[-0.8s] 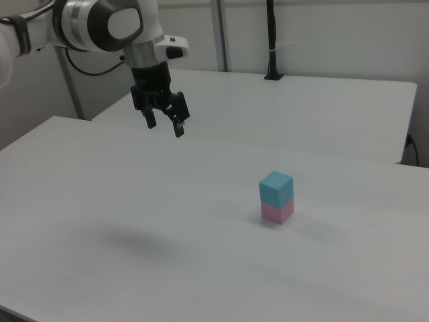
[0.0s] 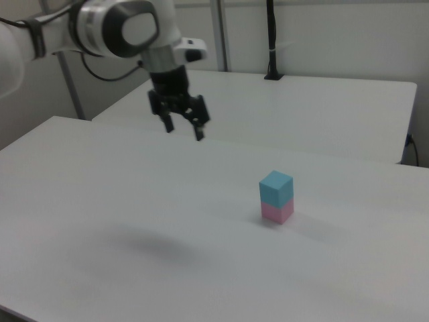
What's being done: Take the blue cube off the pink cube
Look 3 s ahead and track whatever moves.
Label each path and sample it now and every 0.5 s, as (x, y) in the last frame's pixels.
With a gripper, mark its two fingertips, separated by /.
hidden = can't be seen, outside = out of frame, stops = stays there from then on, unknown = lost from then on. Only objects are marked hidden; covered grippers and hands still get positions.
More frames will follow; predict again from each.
blue cube: (276, 189) (276, 189) (276, 189) (268, 181) (255, 175) (223, 181) (204, 184)
gripper: (202, 139)/(174, 132) (269, 170)/(240, 162) (291, 185)/(264, 177) (290, 189)/(270, 182) (256, 171)/(242, 166) (218, 176)/(203, 170) (201, 151)/(178, 145)

